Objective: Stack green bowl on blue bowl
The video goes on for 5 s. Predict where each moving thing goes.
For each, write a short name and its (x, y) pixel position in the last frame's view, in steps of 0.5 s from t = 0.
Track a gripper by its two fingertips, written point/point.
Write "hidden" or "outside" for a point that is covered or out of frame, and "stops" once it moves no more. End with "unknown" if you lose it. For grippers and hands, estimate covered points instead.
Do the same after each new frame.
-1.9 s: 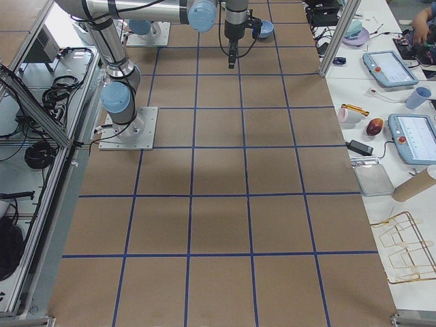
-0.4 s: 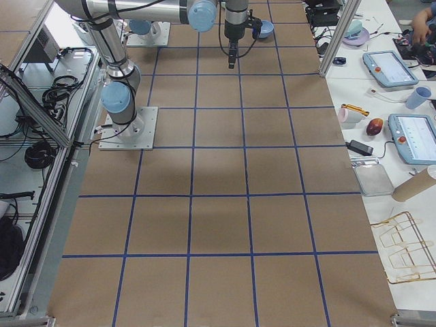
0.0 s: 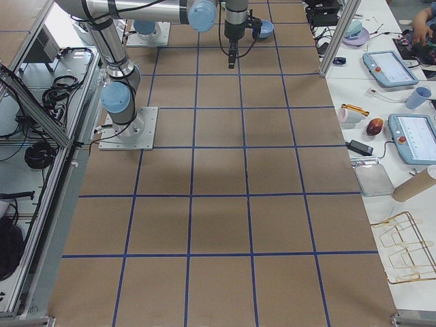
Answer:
robot's left gripper: outside outside outside outside outside outside outside/(223, 3) (223, 1)/(223, 5) (223, 3)/(222, 6) stops

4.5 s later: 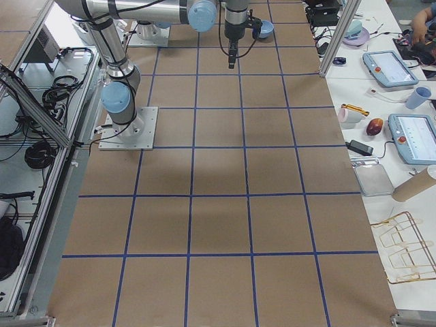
green bowl: hidden hidden hidden hidden hidden hidden (263, 1) (265, 6) (267, 11) (266, 14) (265, 16)
robot's left gripper: (222, 4)/(222, 6) (223, 4)/(223, 5) (223, 2)/(223, 3) outside outside outside (250, 1)/(251, 1) (257, 10)/(258, 10) (259, 15)/(259, 15) (256, 20)/(256, 20) (256, 20)/(256, 20)

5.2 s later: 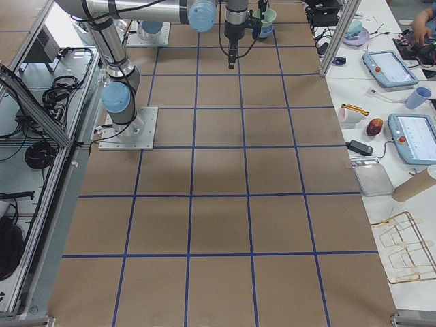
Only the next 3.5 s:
green bowl: (264, 17) (264, 20) (263, 23) stops
robot's left gripper: (256, 20)/(257, 20) (257, 21)/(257, 21) (256, 20)/(258, 21) (256, 13)/(260, 14) (251, 3)/(255, 6) outside outside outside

